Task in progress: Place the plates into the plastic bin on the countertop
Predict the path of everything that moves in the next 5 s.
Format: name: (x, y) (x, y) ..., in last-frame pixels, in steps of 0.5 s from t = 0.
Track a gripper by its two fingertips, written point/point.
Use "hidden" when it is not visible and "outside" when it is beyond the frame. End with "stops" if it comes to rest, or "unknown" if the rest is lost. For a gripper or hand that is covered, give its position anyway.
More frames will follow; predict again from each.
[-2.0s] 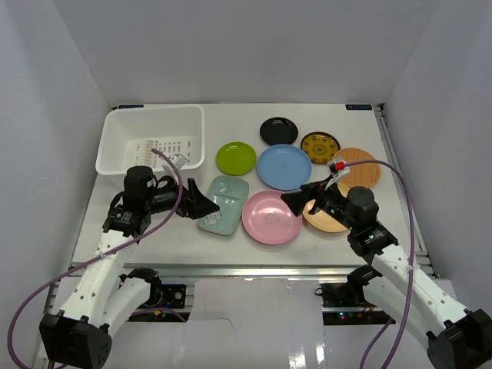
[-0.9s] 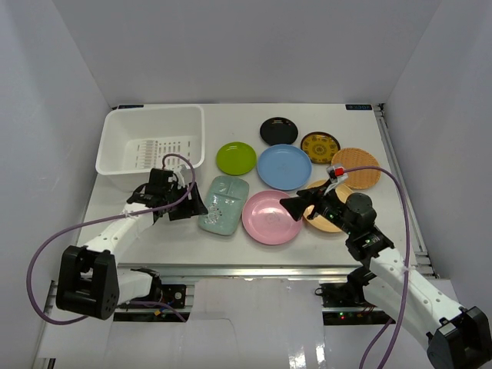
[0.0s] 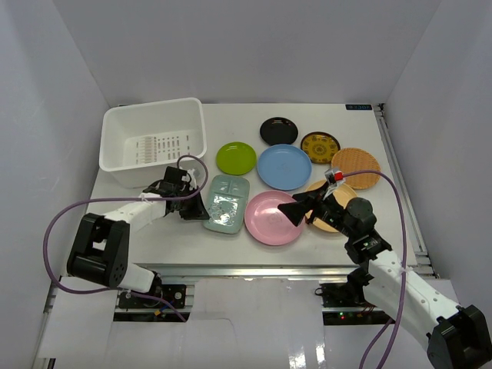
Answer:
pale teal rectangular plate: (226, 204) (227, 203) (229, 202) (215, 176) (168, 138) (165, 143) (163, 154) stops
robot's left gripper: (206, 217)/(207, 217) (202, 218)/(203, 218) (203, 216)/(204, 215) (206, 166)/(207, 166) (151, 151)/(152, 150) (149, 153)/(150, 152) (137, 160)/(151, 146) (152, 124)/(172, 112) (220, 182)/(237, 182) (238, 212)/(255, 215) (242, 216)/(250, 218)
robot's right gripper: (278, 205)/(291, 196) (278, 206)/(291, 197) (278, 206)/(291, 197) (279, 205)/(292, 197) (279, 206)/(293, 197) (279, 207)/(292, 199) (282, 206)/(297, 200) (298, 196)/(313, 197) (306, 193)/(320, 195) (300, 195)/(310, 195) (305, 197)/(305, 197)

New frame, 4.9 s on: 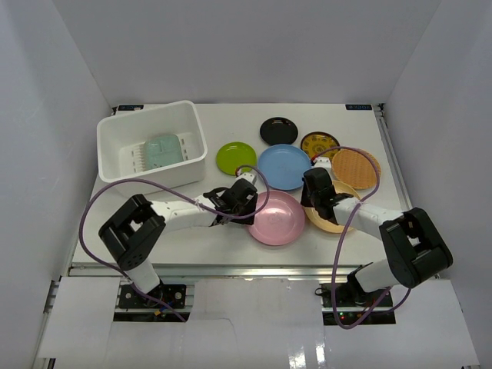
pink plate: (275, 218) (268, 217) (238, 182) (177, 120) (158, 141) (160, 153) (160, 153) hidden hidden hidden hidden
pale orange plate: (333, 207) (331, 204) (320, 201) (297, 195) (273, 175) (222, 143) (152, 124) (158, 146) (159, 151) stops
robot's left gripper: (239, 215)/(253, 218) (250, 210)/(250, 210) (216, 171)/(216, 171) (144, 128)/(144, 128) (133, 152)/(133, 152) (129, 159)/(148, 143) (123, 114)/(147, 103) (146, 111)/(171, 107) (163, 104)/(183, 102) (245, 160)/(264, 158) (250, 186)/(266, 181)
robot's right gripper: (304, 196)/(306, 196) (305, 199)/(305, 199) (296, 198)/(296, 198) (280, 196)/(280, 196) (264, 181)/(264, 181) (213, 147)/(213, 147) (147, 138)/(147, 138) (134, 174)/(143, 153) (183, 170)/(192, 157) (318, 158)/(321, 159) (342, 173)/(347, 177)

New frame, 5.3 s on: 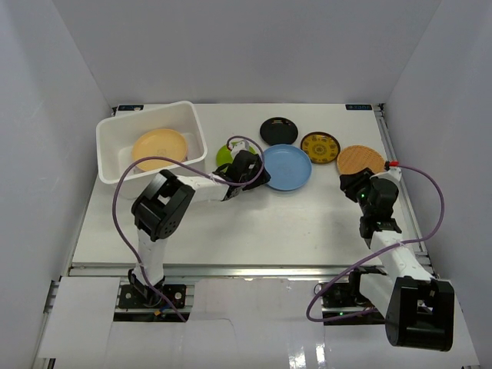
blue plate: (284, 167) (285, 178) (253, 158) (181, 140) (156, 144) (158, 148) stops
woven wicker plate: (361, 165) (361, 165) (361, 165) (361, 165) (361, 165) (361, 165) (361, 165) (352, 146) (306, 125) (189, 109) (156, 146)
robot's left gripper: (256, 181)/(269, 176) (258, 181)/(258, 181) (234, 138)/(234, 138) (138, 138)/(139, 138) (126, 165)/(139, 155) (133, 143)/(152, 129) (212, 186)/(228, 183) (226, 194)/(243, 189) (221, 163)/(241, 166) (163, 143)/(189, 149) (159, 150)/(187, 152)
robot's right gripper: (341, 175)/(346, 179) (339, 174)/(345, 178) (340, 174)/(348, 180) (340, 172)/(348, 179) (339, 171)/(348, 178) (357, 175)/(365, 187) (363, 182)/(366, 193) (364, 180)/(364, 181) (331, 135)/(331, 136) (208, 116)/(208, 116) (167, 145)/(175, 146)

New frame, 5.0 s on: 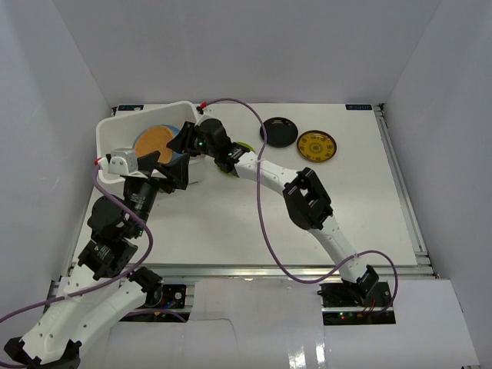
lime green plate: (236, 158) (236, 158) (236, 158) (237, 153) (241, 138) (199, 109) (158, 144) (158, 153) stops
yellow patterned plate with brown rim: (317, 146) (317, 146) (317, 146) (317, 146) (317, 146) (317, 146) (317, 146) (317, 146) (317, 146) (318, 149) (302, 138)
robot's left gripper: (159, 150)/(187, 152) (154, 153)/(182, 152) (157, 153)/(185, 152) (160, 153)/(188, 153) (161, 153)/(189, 153) (154, 153)/(182, 154) stops
robot's right gripper: (168, 144)/(174, 145) (171, 140)/(185, 141) (263, 158)/(272, 162) (250, 156)/(256, 161) (261, 158)/(261, 158) (218, 101)/(218, 101) (174, 136)/(178, 136) (185, 138)/(195, 137) (322, 144)/(330, 151) (329, 153)/(333, 158) (337, 151)/(337, 151)

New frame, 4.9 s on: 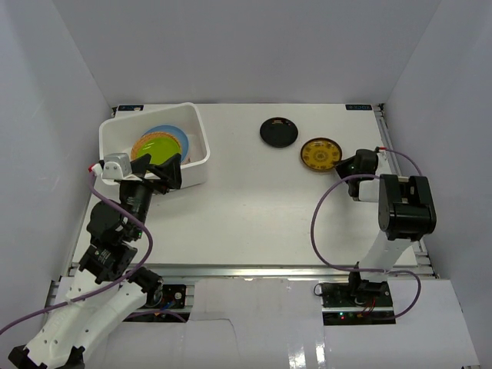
yellow patterned plate with brown rim: (321, 155) (253, 113) (176, 133) (157, 154) (156, 153) (156, 153) (156, 153) (156, 153) hidden hidden hidden
black plate: (278, 131) (278, 131) (278, 131) (278, 131) (278, 131) (277, 131) (265, 130) (204, 99) (165, 136) (154, 153) (153, 153)
robot's left gripper: (151, 153)/(179, 153) (146, 153)/(174, 152) (139, 153)/(168, 151) (138, 153)/(167, 150) (143, 152)/(171, 151) (150, 152)/(179, 152) (154, 151)/(182, 152) (150, 151)/(178, 153) (146, 151)/(174, 153) (145, 151)/(173, 151) (157, 149)/(184, 151)
robot's right gripper: (336, 162)/(336, 162) (265, 103)/(265, 103) (182, 119)/(182, 119) (175, 137)/(185, 135) (272, 113)/(281, 117) (291, 135)/(297, 141) (293, 143)/(293, 143) (233, 93)/(233, 93) (174, 134)/(176, 134) (173, 131)/(186, 129) (256, 144)/(277, 140)

